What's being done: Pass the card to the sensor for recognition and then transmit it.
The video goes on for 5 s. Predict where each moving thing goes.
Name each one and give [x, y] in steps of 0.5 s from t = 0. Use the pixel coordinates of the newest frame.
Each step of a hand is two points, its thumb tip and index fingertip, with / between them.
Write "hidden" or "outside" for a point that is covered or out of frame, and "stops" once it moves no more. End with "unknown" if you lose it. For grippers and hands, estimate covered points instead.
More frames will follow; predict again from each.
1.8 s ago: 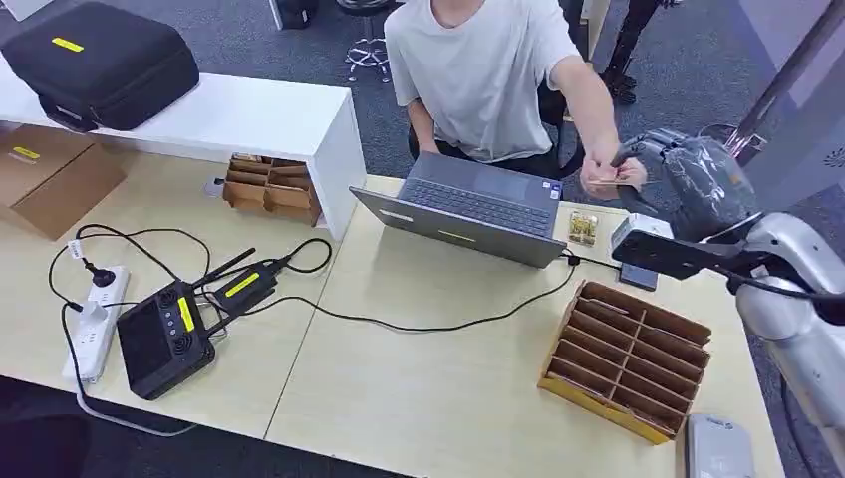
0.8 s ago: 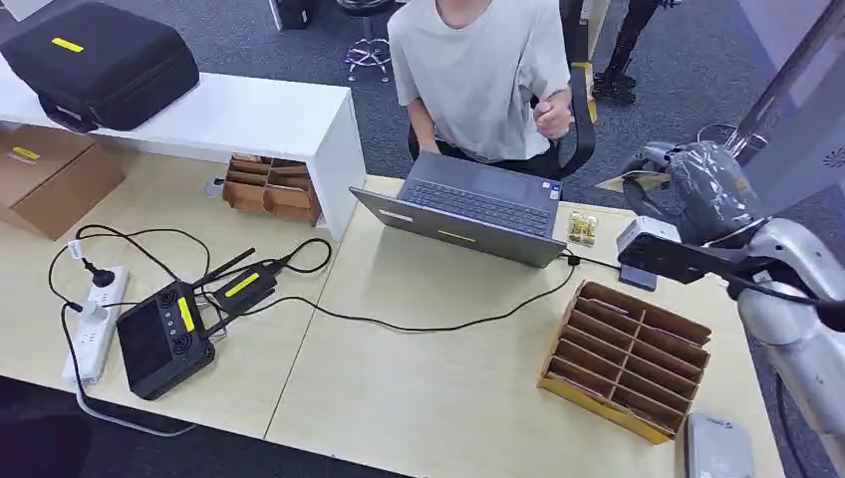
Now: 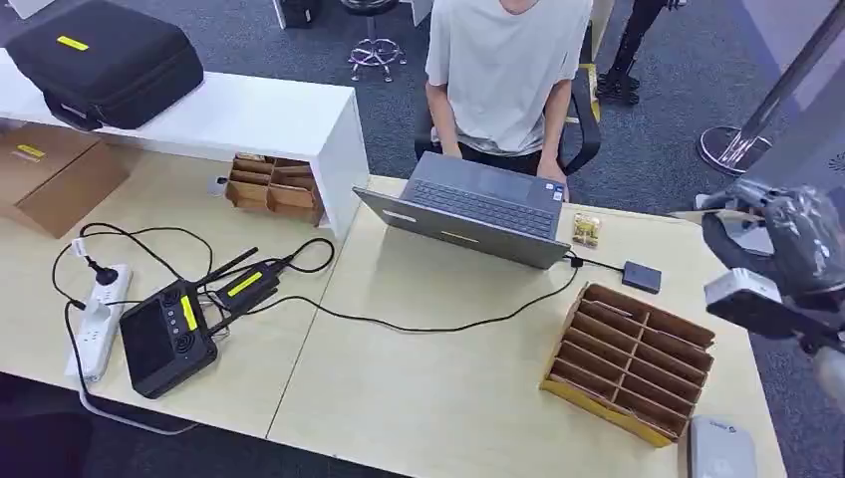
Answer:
yellow printed card: [706, 217] [794, 338] [834, 393] [808, 416] [757, 431] [744, 434] [748, 439] [758, 415] [788, 308] [733, 241] [672, 182]
right robot hand: [709, 218]/[700, 205] outside outside [809, 433]/[800, 417] [761, 435]/[753, 423] [746, 437]/[739, 425] [745, 440]/[738, 427] [752, 417]/[746, 404] [788, 313]/[782, 301] [732, 245]/[724, 234] [669, 186]/[661, 175]
human hand on the right: [541, 182]/[554, 197] [538, 180]/[553, 196] [539, 180]/[556, 195] [540, 180]/[557, 195] [542, 181]/[559, 196] [543, 181]/[561, 197] [543, 181]/[562, 197] [544, 181]/[562, 197] [544, 181]/[562, 197] [548, 174]/[566, 183] [554, 167]/[568, 175]

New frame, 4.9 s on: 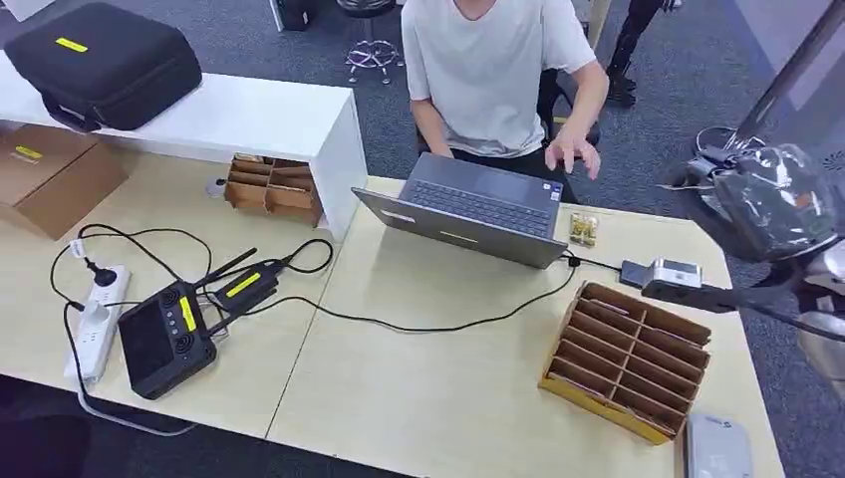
yellow printed card: [689, 188] [601, 160] [574, 160] hidden [548, 189] hidden hidden hidden hidden hidden hidden
right robot hand: [687, 191]/[679, 181] [599, 165]/[588, 149] [570, 166]/[560, 150] [564, 194]/[531, 116] [603, 226]/[605, 137] [669, 321]/[696, 251] [693, 386]/[712, 309] [717, 452]/[727, 367] [679, 468]/[683, 383] [644, 476]/[641, 391] [619, 473]/[610, 387]
human hand on the right: [551, 168]/[569, 172] [567, 163]/[565, 190] [559, 166]/[559, 196] [557, 161]/[564, 180] [577, 172]/[590, 190] [495, 173]/[502, 182] outside outside outside outside outside
human hand on the left: [454, 161]/[449, 172] [452, 161]/[447, 172] [452, 161]/[446, 172] [452, 161]/[446, 172] [453, 161]/[448, 172] [469, 165]/[463, 174] [461, 163]/[455, 173] [453, 161]/[446, 172] [436, 165]/[420, 174] [426, 168]/[404, 176] [426, 168]/[405, 176]

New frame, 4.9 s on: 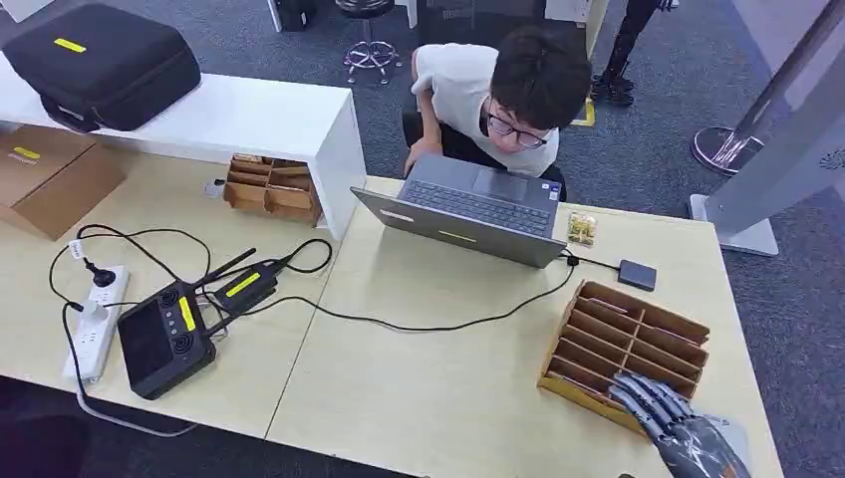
yellow printed card: hidden hidden hidden hidden hidden hidden hidden hidden hidden [692, 268] [687, 246]
right robot hand: [621, 476]/[610, 390] [611, 460]/[611, 378] [627, 462]/[631, 382] [630, 457]/[633, 386] [635, 437]/[631, 402] [634, 430]/[628, 405] [633, 423]/[626, 407] [645, 372]/[638, 359] [661, 310]/[654, 298] [668, 260]/[659, 248] [662, 238]/[652, 227]
human hand on the right: outside outside outside outside outside outside [560, 214]/[577, 224] [572, 211]/[588, 228] [587, 208]/[603, 232] [628, 203]/[630, 237] [673, 205]/[654, 245]
human hand on the left: [426, 168]/[405, 176] [426, 168]/[405, 176] [428, 168]/[407, 176] [455, 162]/[448, 172] [455, 165]/[450, 175] [435, 170]/[424, 179] [415, 176]/[399, 183] outside outside outside outside

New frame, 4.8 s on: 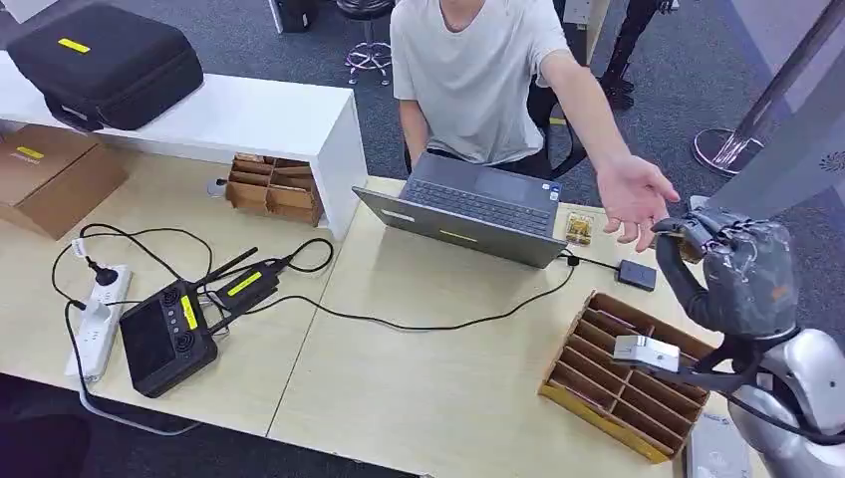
yellow printed card: [688, 247] [685, 246] hidden hidden hidden [562, 194] [571, 191] [578, 195] [582, 219] [585, 226] [584, 227]
right robot hand: [663, 239]/[654, 227] [661, 238]/[651, 227] [601, 158]/[593, 140] [583, 167]/[574, 126] [565, 176]/[554, 112] [551, 184]/[539, 100] [657, 143]/[664, 48] [744, 114]/[768, 6] [749, 121]/[780, 5] outside outside
human hand on the right: [677, 199]/[657, 240] [665, 213]/[648, 251] [631, 185]/[618, 219] [613, 182]/[601, 213] [595, 180]/[584, 207] [581, 178]/[570, 202] [574, 180]/[579, 197] [568, 191]/[587, 199] [568, 221]/[592, 226] [570, 227]/[591, 238] [566, 226]/[581, 243]

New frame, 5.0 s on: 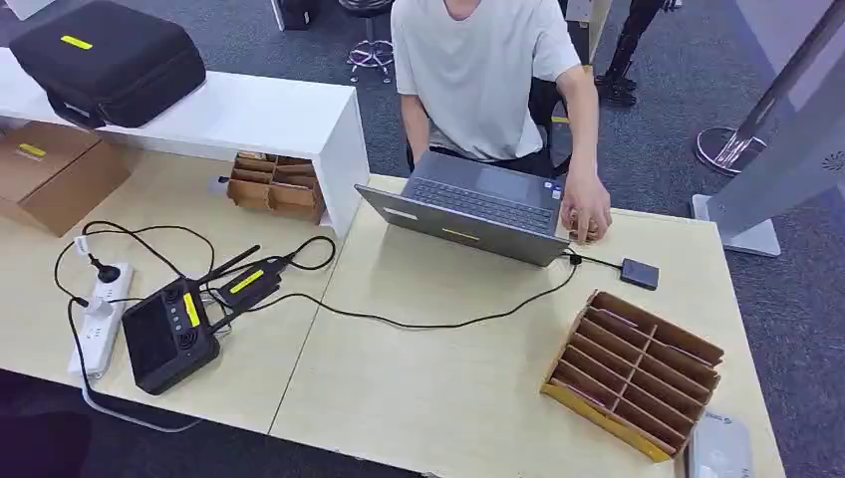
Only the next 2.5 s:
human hand on the right: [566, 226]/[581, 243] [568, 228]/[584, 242] [532, 197]/[545, 212] [496, 166]/[506, 182] [492, 157]/[499, 173] [495, 154]/[499, 170]

